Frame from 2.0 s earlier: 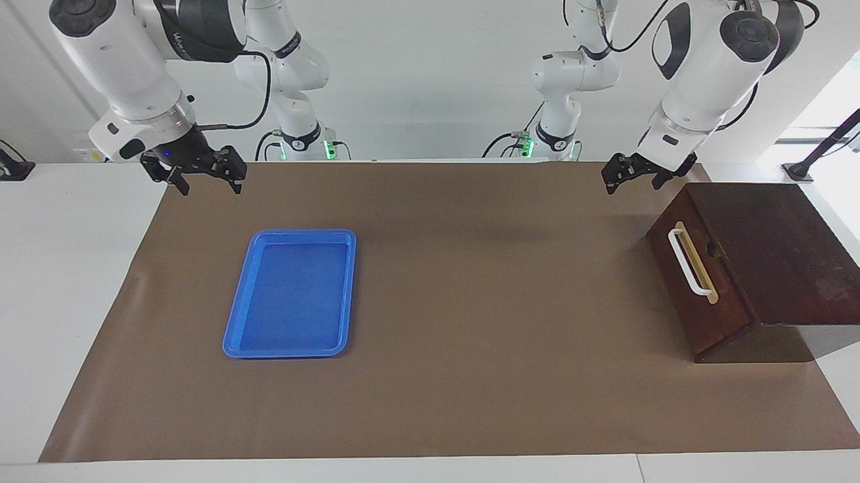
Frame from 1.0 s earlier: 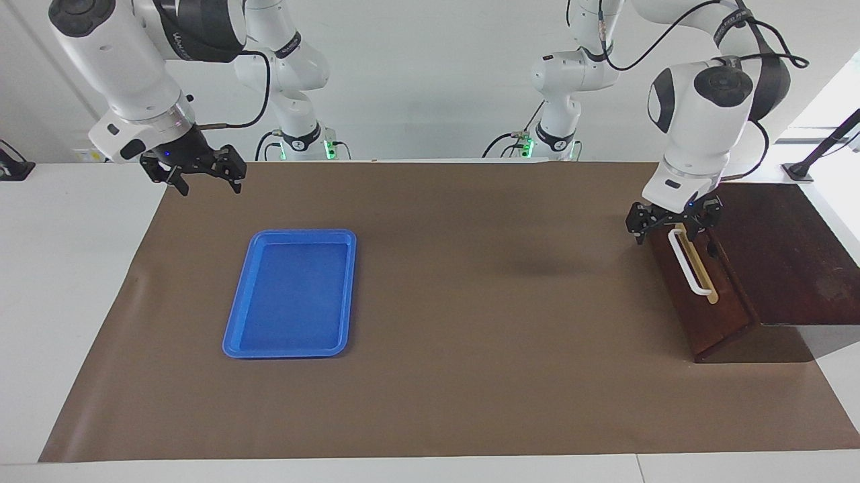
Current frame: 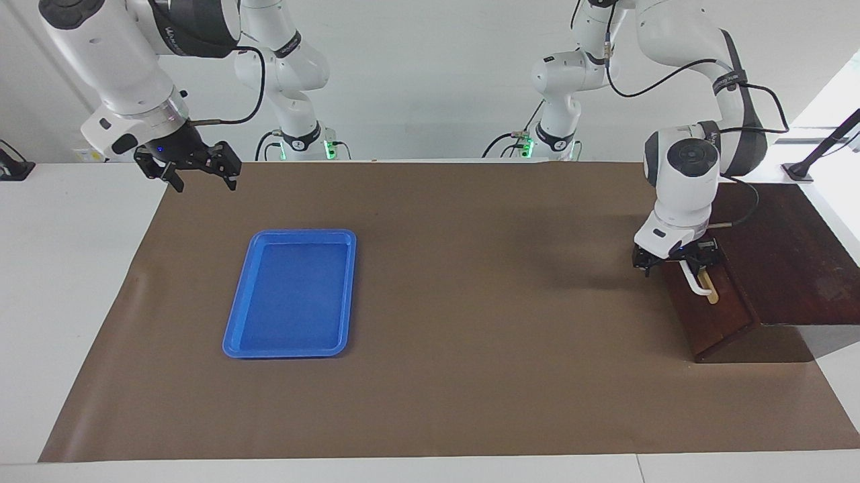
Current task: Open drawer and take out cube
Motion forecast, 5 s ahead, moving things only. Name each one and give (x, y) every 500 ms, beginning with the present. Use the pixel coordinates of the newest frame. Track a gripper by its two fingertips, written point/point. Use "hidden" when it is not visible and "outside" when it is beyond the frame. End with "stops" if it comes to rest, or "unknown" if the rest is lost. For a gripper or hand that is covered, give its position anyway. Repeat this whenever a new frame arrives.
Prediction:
yellow cube: hidden (661, 247) (661, 247) (659, 248) (658, 248) (658, 245) (651, 229) (576, 221) (505, 225) (472, 222) (453, 221)
wooden drawer with white handle: (739, 266) (694, 267) (679, 267) stops
robot's left gripper: (651, 274)/(695, 272) (588, 278)/(631, 274) (576, 268)/(619, 262) (670, 256)/(709, 242) (660, 266)/(695, 253) (662, 261)/(682, 253) (666, 241)/(684, 229) (582, 236)/(587, 216) (524, 236)/(517, 216) (482, 232)/(474, 214) (470, 231)/(463, 214)
robot's right gripper: (182, 188)/(231, 187) (182, 188)/(230, 187) (182, 188)/(231, 187) (183, 188)/(231, 187) (183, 188)/(231, 186) (211, 185)/(253, 191) (297, 196)/(326, 213) (355, 210)/(374, 234) (387, 218)/(399, 245) (403, 216)/(412, 244) (420, 217)/(429, 246)

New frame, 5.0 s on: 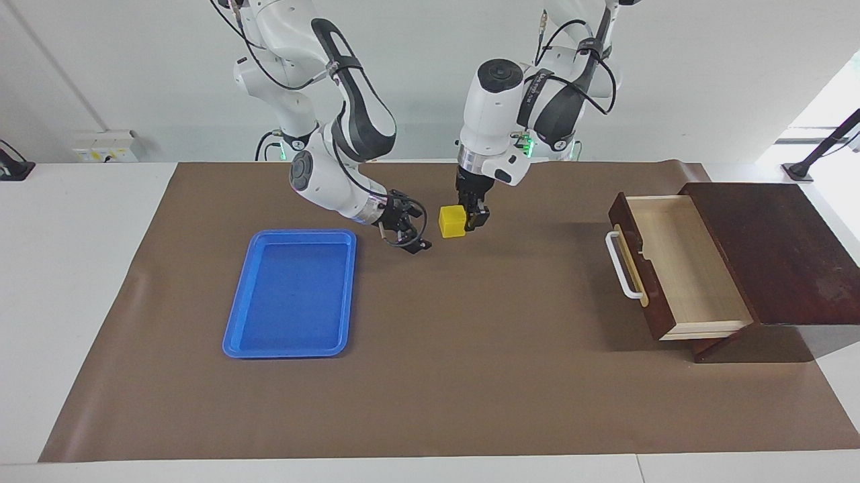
yellow cube: (453, 221) (451, 221) (450, 221) (451, 221) (452, 221) (440, 226) (402, 241) (356, 261) (307, 282) (298, 286) (298, 286)
wooden drawer with white handle: (679, 267) (679, 267) (679, 267) (679, 267) (679, 267) (679, 267) (679, 267) (679, 267) (694, 264) (739, 266) (739, 266)
robot's left gripper: (470, 231)/(463, 214) (467, 232)/(460, 215) (466, 232)/(460, 215) (467, 232)/(460, 215) (468, 232)/(462, 215) (472, 233)/(464, 213) (545, 256)/(531, 224) (643, 271)/(629, 237) (681, 270)/(667, 236) (712, 267)/(697, 233) (657, 235)/(666, 202)
robot's right gripper: (420, 217)/(429, 246) (435, 216)/(443, 247) (445, 212)/(453, 243) (446, 214)/(453, 242) (449, 220)/(453, 239) (449, 220)/(454, 239) (424, 232)/(426, 252) (337, 268)/(334, 289) (305, 284)/(301, 304) stops

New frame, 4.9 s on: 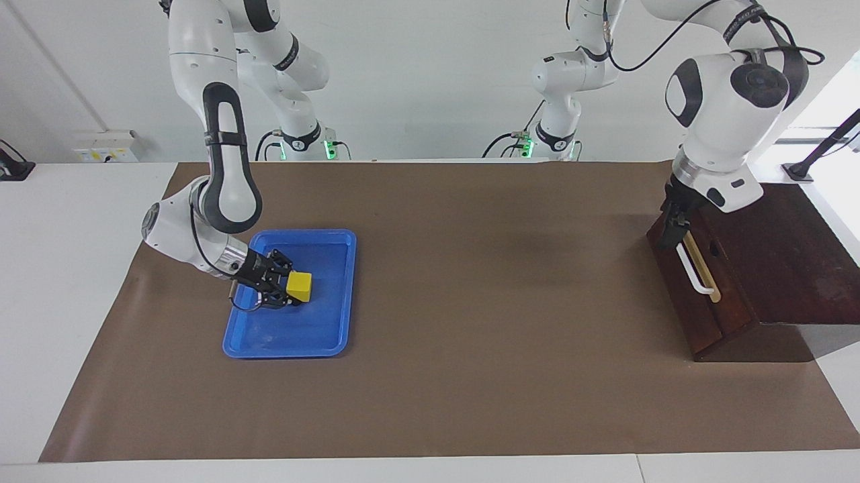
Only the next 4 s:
robot's left gripper: (663, 244)/(667, 210) (633, 191)/(667, 173) (626, 172)/(665, 160) stops
robot's right gripper: (302, 284)/(299, 303) (301, 283)/(299, 303) (297, 275)/(294, 306) (291, 277)/(288, 309) (254, 243)/(264, 273) (199, 222)/(240, 227) (173, 199)/(223, 195) (182, 198)/(229, 195) (183, 182)/(231, 180)

